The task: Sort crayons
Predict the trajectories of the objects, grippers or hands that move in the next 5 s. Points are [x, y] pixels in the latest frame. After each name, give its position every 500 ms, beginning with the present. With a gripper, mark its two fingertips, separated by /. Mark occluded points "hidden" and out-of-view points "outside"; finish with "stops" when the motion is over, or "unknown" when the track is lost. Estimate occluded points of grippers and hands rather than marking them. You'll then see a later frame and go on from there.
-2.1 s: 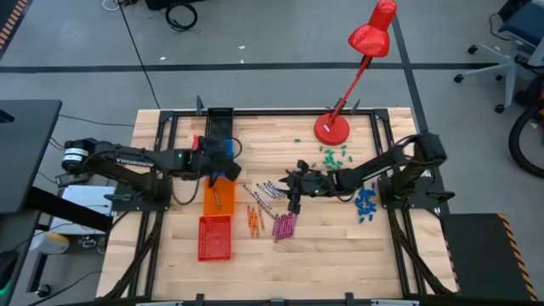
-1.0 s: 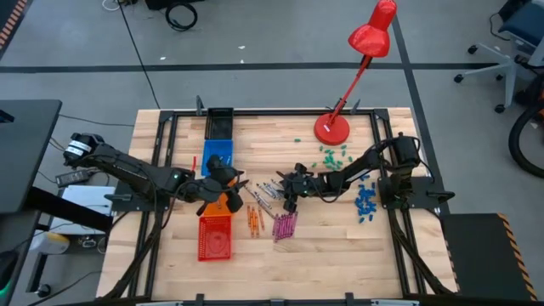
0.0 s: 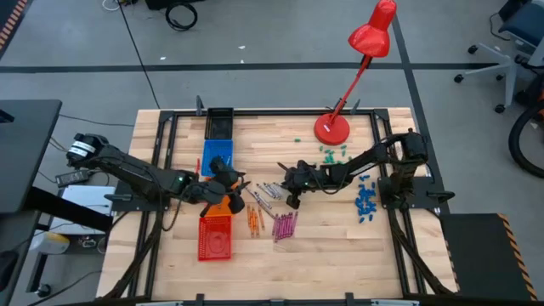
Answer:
white-wrapped blue crayon: [279, 187] [277, 184] [276, 184] [275, 184] [272, 189] [272, 190] [272, 191] [273, 192] [275, 191] [279, 186] [273, 172]
robot's left gripper: [246, 174]/[251, 182] [252, 174]/[257, 183] [259, 176]/[263, 185] [262, 182]/[265, 192] [269, 184]/[270, 195] [272, 185]/[273, 196] [274, 187]/[273, 197] [280, 192]/[280, 195] [280, 191]/[280, 193] [282, 184]/[282, 186] [273, 169]/[274, 171]
robot's right gripper: [281, 186]/[282, 185] [276, 185]/[276, 183] [278, 184]/[278, 183] [278, 186]/[278, 184] [275, 191]/[275, 189] [274, 193]/[274, 191] [273, 195]/[273, 193] [273, 196]/[273, 194] [273, 196]/[273, 192] [277, 193]/[279, 184] [279, 188]/[282, 180]

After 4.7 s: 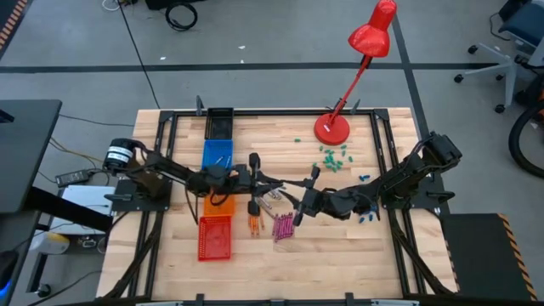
white-wrapped blue crayon: [282, 183] [266, 165] hidden hidden hidden hidden hidden hidden hidden hidden hidden
robot's left gripper: [282, 180]/[282, 182] [265, 162]/[265, 164] [239, 153]/[240, 154] [222, 150]/[223, 151] [218, 158]/[221, 159] [222, 152]/[229, 157] [238, 151]/[245, 159] [246, 155]/[252, 163] stops

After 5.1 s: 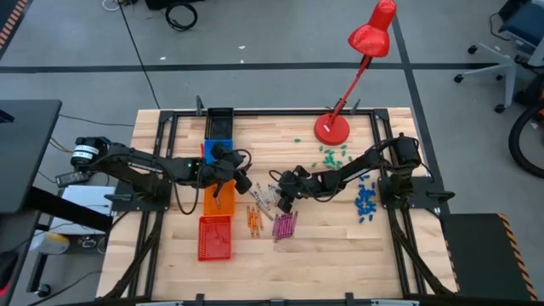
white-wrapped blue crayon: [277, 191] [279, 190] [278, 186] [273, 181] [266, 181] [261, 185] [261, 185] [260, 182] [256, 174] [253, 166] hidden
robot's left gripper: [246, 156]/[252, 164] [246, 156]/[251, 164] [250, 159]/[254, 167] [253, 161]/[256, 170] [252, 165]/[252, 176] [260, 177]/[259, 189] [266, 180]/[265, 188] [266, 183]/[265, 186] [267, 181]/[267, 183] [256, 162]/[257, 164] [234, 150]/[236, 152]
robot's right gripper: [279, 192]/[282, 187] [281, 190]/[281, 189] [279, 183]/[280, 182] [273, 178]/[274, 176] [265, 182]/[265, 180] [261, 188]/[261, 186] [261, 186]/[262, 184] [261, 186]/[262, 184] [264, 185]/[266, 178] [271, 188]/[274, 180] [273, 189]/[276, 182]

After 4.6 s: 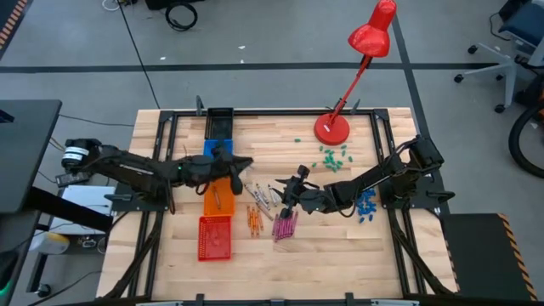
white-wrapped blue crayon: [272, 195] [272, 195] [272, 195] hidden hidden hidden hidden hidden hidden hidden [266, 172]
robot's left gripper: [251, 158]/[252, 159] [233, 149]/[234, 150] [223, 148]/[224, 149] [218, 156]/[221, 158] [220, 152]/[226, 155] [221, 144]/[228, 149] [225, 147]/[231, 153] [226, 149]/[231, 154] [227, 150]/[232, 156] [234, 151]/[239, 158] [240, 163]/[241, 172]
robot's right gripper: [273, 188]/[276, 181] [273, 189]/[276, 182] [274, 189]/[277, 182] [274, 189]/[276, 182] [273, 191]/[276, 184] [270, 195]/[273, 189] [277, 201]/[280, 195] [282, 205]/[284, 201] [283, 202]/[283, 201] [282, 189]/[282, 187] [274, 175]/[275, 173]

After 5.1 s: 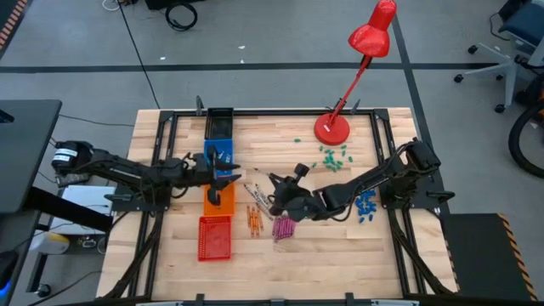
white-wrapped blue crayon: [264, 173] [253, 179] [246, 183] [244, 183] [242, 182] [241, 181] [246, 176] [244, 165] [238, 153] hidden hidden
robot's left gripper: [241, 166]/[241, 175] [242, 175]/[241, 185] [243, 177]/[242, 188] [243, 178]/[241, 188] [242, 178]/[241, 188] [245, 180]/[245, 182] [247, 176]/[247, 178] [246, 158]/[247, 159] [236, 146]/[238, 147] [227, 145]/[228, 146] [220, 152]/[221, 153]
robot's right gripper: [269, 177]/[270, 175] [253, 184]/[254, 182] [249, 186]/[250, 184] [248, 185]/[248, 184] [244, 185]/[244, 184] [243, 184]/[244, 182] [246, 186]/[249, 178] [259, 181]/[263, 170] [273, 179]/[278, 169] [279, 178]/[285, 169] [278, 177]/[283, 168]

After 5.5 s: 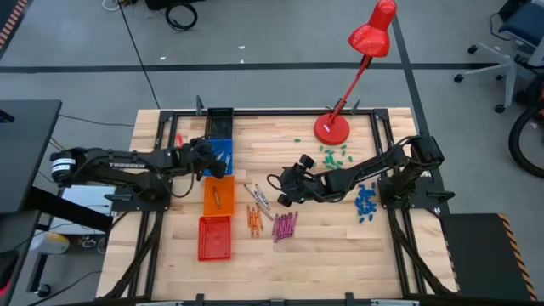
white-wrapped blue crayon: [261, 194] [261, 194] [261, 194] [261, 194] [261, 194] [261, 195] [261, 196] [263, 195] [266, 191] [266, 182] [262, 180]
robot's left gripper: [215, 156]/[217, 157] [213, 153]/[219, 156] [225, 151]/[231, 156] [240, 153]/[244, 159] [243, 155]/[247, 161] [243, 155]/[247, 162] [242, 155]/[246, 162] [242, 156]/[246, 162] [241, 156]/[245, 163] [244, 161]/[247, 169] [246, 168]/[247, 177]
robot's right gripper: [278, 177]/[283, 168] [277, 178]/[282, 169] [268, 190]/[271, 180] [262, 192]/[266, 183] [261, 196]/[265, 187] [262, 198]/[266, 189] [265, 198]/[267, 191] [267, 195]/[267, 195] [269, 192]/[269, 191] [270, 181]/[271, 179] [266, 179]/[267, 177]

